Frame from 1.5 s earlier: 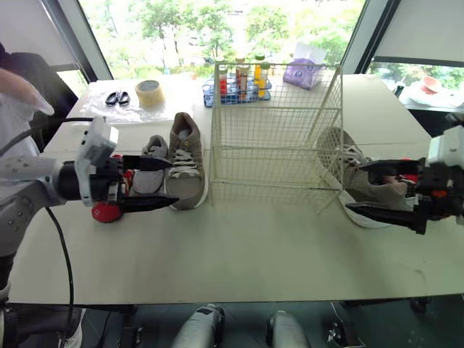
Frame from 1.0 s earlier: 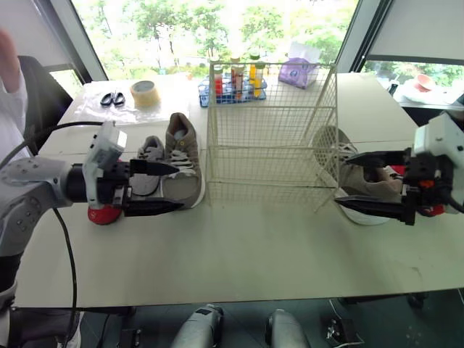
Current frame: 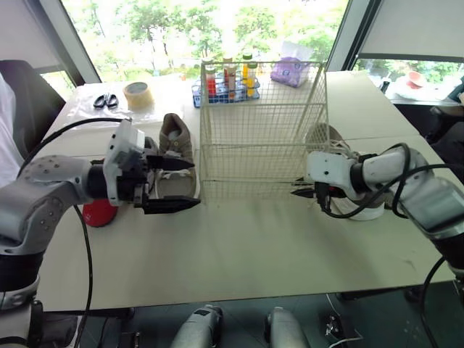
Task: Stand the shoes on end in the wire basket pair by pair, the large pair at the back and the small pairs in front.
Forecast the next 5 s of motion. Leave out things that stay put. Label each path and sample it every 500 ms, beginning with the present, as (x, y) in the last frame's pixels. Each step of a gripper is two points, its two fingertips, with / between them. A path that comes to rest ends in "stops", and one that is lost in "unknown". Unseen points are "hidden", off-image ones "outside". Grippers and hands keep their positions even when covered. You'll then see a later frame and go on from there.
large grey-brown sneaker: (347, 173) (348, 174) (349, 174) (350, 174) (349, 174) (349, 174) (341, 167) (309, 133) (276, 99) (253, 96) (263, 65)
small white shoe with brown logo: hidden hidden hidden (384, 181) (384, 180) (383, 180) (382, 179) (378, 177) (375, 176) (374, 175) (378, 177)
white wire basket: (265, 134) (263, 134) (261, 134) (260, 133) (261, 134) (262, 134) (262, 134) (258, 134) stops
left gripper: (195, 165)/(202, 201) (197, 164)/(204, 199) (198, 162)/(206, 198) (200, 161)/(208, 196) (204, 161)/(211, 196) (208, 160)/(214, 196) (210, 155)/(215, 189) (204, 129)/(204, 151) (197, 103)/(193, 112) (200, 100)/(194, 105) (200, 88)/(196, 96)
right gripper: (295, 181)/(290, 193) (296, 164)/(290, 187) (297, 148)/(291, 180) (297, 132)/(291, 174) (326, 148)/(319, 178) (354, 164)/(346, 182) (373, 168)/(365, 178) (355, 129)/(349, 143) (336, 89)/(334, 109) (315, 80)/(313, 101) (360, 88)/(343, 105)

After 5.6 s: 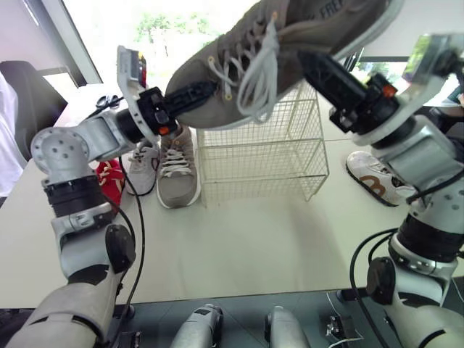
large grey-brown sneaker: (281, 55) (286, 48) (292, 41) (292, 38) (276, 57) (259, 75) (252, 83) (250, 82) (248, 79) (262, 69) (283, 66)
left gripper: (217, 86)/(213, 94) (214, 100)/(209, 105) (212, 114)/(205, 116) (210, 125)/(201, 125) (211, 125)/(201, 124) (211, 125)/(200, 123) (204, 115)/(188, 111) (203, 112)/(184, 106) (207, 117)/(188, 110) (211, 121)/(193, 112) (214, 124)/(196, 115)
right gripper: (304, 57)/(298, 51) (308, 42)/(301, 40) (311, 27)/(304, 29) (314, 13)/(306, 21) (319, 8)/(306, 27) (323, 2)/(306, 33) (296, 23)/(274, 60) (260, 51)/(248, 79) (245, 59)/(243, 76) (265, 49)/(260, 64) (290, 51)/(285, 63)

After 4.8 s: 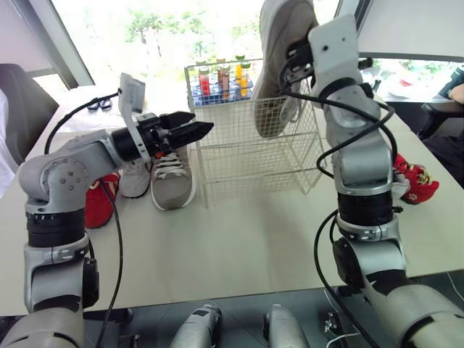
large grey-brown sneaker: (284, 59) (282, 76) (284, 79) (284, 78) (283, 78) (286, 78) (287, 78) (290, 78) (291, 76) (293, 75) (295, 76)
large grey-brown sneaker: (173, 164) (173, 164) (173, 163) (173, 163) (173, 163) (174, 162) (175, 161) (177, 161) (175, 135) (187, 100) (209, 70)
small white shoe with brown logo: (374, 175) (374, 175) (375, 176) (375, 175) (375, 175) (377, 176) (378, 177) (380, 178) (381, 177) stops
small white shoe with brown logo: (136, 168) (136, 168) (137, 168) (137, 168) (137, 168) (138, 166) (139, 166) (141, 165) (142, 164) stops
white wire basket: (254, 133) (254, 133) (256, 133) (255, 133) (255, 133) (257, 133) (258, 133) (260, 133) (261, 131) stops
left gripper: (215, 124)/(196, 115) (214, 124)/(195, 115) (188, 107)/(176, 103) (166, 114)/(159, 113) (168, 145)/(161, 141) (173, 147)/(166, 143) (176, 150)/(173, 144) (182, 161)/(181, 153) (177, 141)/(175, 132) (184, 108)/(178, 98) (203, 76)/(191, 65)
right gripper: (291, 45)/(286, 57) (287, 61)/(282, 73) (307, 64)/(285, 87) (312, 64)/(282, 102) (296, 65)/(270, 110) (293, 68)/(267, 112) (292, 71)/(266, 115) (291, 72)/(265, 116) (295, 74)/(269, 116) (299, 75)/(272, 117) (303, 77)/(274, 118)

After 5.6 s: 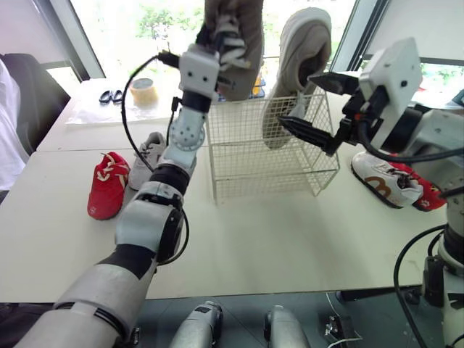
large grey-brown sneaker: (235, 35) (236, 55) (228, 80) (228, 81) (227, 82) stops
small white shoe with brown logo: (386, 180) (389, 181) (381, 178) (382, 179) (382, 179) (378, 179) (372, 178) (432, 93) (376, 247) (363, 221) (363, 221)
left gripper: (226, 38)/(207, 25) (228, 74)/(210, 62) (223, 103)/(189, 89) (221, 142)/(205, 122) (227, 168)/(217, 144) (232, 171)/(221, 147) (232, 165)/(220, 142) (226, 123)/(215, 112) (228, 124)/(222, 113) (230, 142)/(222, 130) (232, 161)/(224, 146)
right gripper: (307, 78)/(277, 118) (309, 78)/(279, 119) (310, 83)/(281, 125) (376, 131)/(343, 154) (410, 171)/(381, 182) (406, 182)/(385, 190) (395, 179)/(381, 186) (446, 62)/(441, 71) (419, 59)/(402, 72) (407, 194)/(396, 202) (371, 203)/(359, 213)

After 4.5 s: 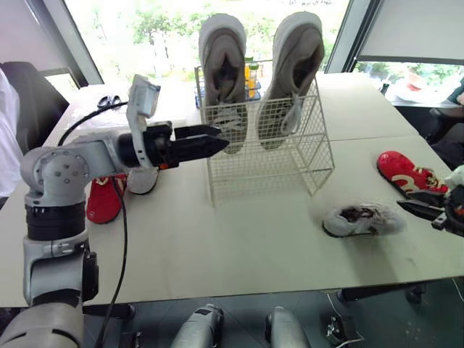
small white shoe with brown logo: (363, 221) (363, 221) (364, 221) (376, 206) (389, 187) (392, 159) (308, 136) (274, 149) (250, 104) (226, 58) (214, 20)
left gripper: (230, 142)/(222, 130) (232, 161)/(224, 146) (233, 172)/(224, 155) (235, 172)/(226, 155) (238, 171)/(230, 154) (239, 159)/(233, 146) (252, 129)/(246, 121) (260, 134)/(252, 128) (228, 89)/(225, 89) (197, 44)/(198, 49) (179, 10)/(183, 18)
right gripper: (407, 194)/(396, 202) (371, 203)/(359, 213) (346, 211)/(342, 222) (355, 206)/(351, 218) (370, 197)/(366, 212) (378, 183)/(374, 199) (313, 167)/(312, 183) (283, 179)/(286, 193) (294, 139)/(286, 159) (304, 100)/(286, 125) (287, 53)/(270, 68)

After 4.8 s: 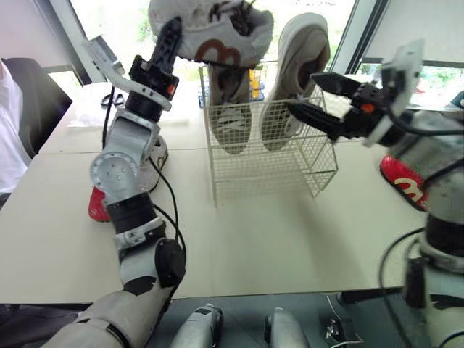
large grey-brown sneaker: (296, 80) (291, 79) (287, 79) (283, 79) (281, 78) (283, 78) (283, 78) (282, 78) (281, 78) (286, 78) (290, 79)
large grey-brown sneaker: (228, 83) (225, 82) (221, 82) (216, 82) (214, 82) (215, 82) (215, 82) (214, 82) (213, 82) (217, 82) (221, 81)
small white shoe with brown logo: (212, 30) (218, 4) (244, 24) (270, 44) (297, 69) (300, 104) (294, 120) (286, 125) (280, 128) (283, 129) (286, 130)
small white shoe with brown logo: (149, 164) (145, 165) (142, 166) (139, 167) (137, 168) (137, 167) (137, 167) (137, 168) (137, 168) (140, 166) (143, 164)
white wire basket: (266, 133) (262, 133) (258, 133) (255, 133) (254, 133) (255, 133) (254, 133) (253, 133) (253, 133) (256, 133) (260, 133)
left gripper: (178, 17)/(181, 25) (181, 0)/(186, 6) (194, 40)/(194, 40) (207, 80)/(201, 75) (215, 117)/(206, 107) (221, 132)/(212, 117) (226, 133)/(214, 117) (208, 129)/(192, 114) (187, 127)/(169, 114) (175, 140)/(161, 128) (162, 152)/(153, 142)
right gripper: (310, 76)/(286, 104) (254, 18)/(246, 14) (273, 24)/(265, 24) (293, 30)/(285, 35) (314, 43)/(307, 57) (309, 75)/(313, 100) (300, 90)/(300, 119) (305, 74)/(302, 116) (307, 59)/(302, 113) (285, 78)/(279, 132) (263, 98)/(257, 151)

